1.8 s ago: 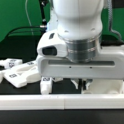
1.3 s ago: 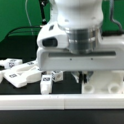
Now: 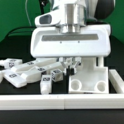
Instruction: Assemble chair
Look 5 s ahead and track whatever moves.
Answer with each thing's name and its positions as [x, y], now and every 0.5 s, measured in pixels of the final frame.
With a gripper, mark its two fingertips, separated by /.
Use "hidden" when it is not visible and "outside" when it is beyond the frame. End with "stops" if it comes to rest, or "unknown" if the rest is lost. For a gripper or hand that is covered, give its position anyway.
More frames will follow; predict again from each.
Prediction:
white chair seat: [89, 76] [95, 80] [96, 87] [96, 87] [96, 87] [96, 87] [97, 87] [99, 87] [101, 88] stops
gripper: [70, 75]/[71, 75] [78, 82]/[79, 82] [75, 82]/[82, 82] [68, 84]/[92, 83] [65, 76]/[90, 75] [72, 76]/[96, 74] [71, 87]/[94, 86] [75, 88]/[89, 87] [82, 89]/[83, 89] [82, 89]/[83, 89] [77, 86]/[86, 86]

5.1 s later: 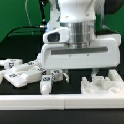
white threaded chair leg: [46, 84] [46, 84] [46, 84] [49, 83] [59, 76] [72, 62] [88, 57] [101, 55] [100, 57] [97, 58] [97, 60]
gripper: [73, 82]/[89, 81] [45, 70]/[68, 68] [38, 85]/[61, 84] [42, 87]/[58, 86] [48, 80]/[58, 79] [70, 62]/[79, 60] [77, 63]/[85, 61] [100, 57]/[104, 55] [104, 59]/[102, 57] [103, 59]/[98, 57] [103, 61]/[97, 59]

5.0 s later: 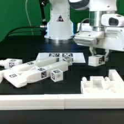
white threaded chair leg: [97, 60] [101, 61] [101, 63] stops
gripper: [103, 61]/[97, 59] [108, 61]/[102, 59] [111, 63]/[102, 60] [111, 60]/[98, 55] [110, 58]/[102, 53] [96, 58]/[101, 52] [90, 57]/[102, 53] [86, 57]/[105, 57] [89, 56]/[107, 58] [91, 58]/[104, 61] [87, 58]/[102, 60]

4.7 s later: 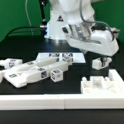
white threaded chair leg: [102, 63] [102, 63] [102, 63] [102, 63] [102, 63] [101, 60] [98, 52] [95, 43] [97, 42] [101, 48] [111, 52]
gripper: [90, 58]/[103, 61] [86, 58]/[101, 61] [86, 60]/[100, 63] [89, 61]/[103, 66] [97, 60]/[107, 64] [97, 56]/[103, 58] [94, 42]/[101, 43] [88, 41]/[96, 41] [92, 39]/[101, 38] [96, 45]/[108, 43] [113, 51]/outside

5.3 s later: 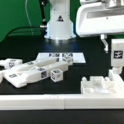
white threaded chair leg: [118, 55] [115, 64] [117, 67] [120, 73] [119, 75] [118, 76] [118, 77] [119, 78] [118, 78] [117, 78] [116, 78]
gripper: [113, 52]/outside [110, 61]/[122, 61] [110, 65]/[121, 65] [116, 69]/outside [114, 70]/outside [112, 72]/[123, 72] [112, 74]/[123, 74] [109, 73]/outside [105, 69]/outside [101, 70]/outside [108, 72]/outside

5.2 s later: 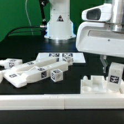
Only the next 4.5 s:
gripper: [111, 72]/[123, 75] [111, 71]/[120, 75] [111, 70]/[117, 74] [104, 69]/outside [106, 70]/outside [113, 70]/outside [118, 70]/outside [116, 70]/outside [107, 69]/outside [108, 71]/outside

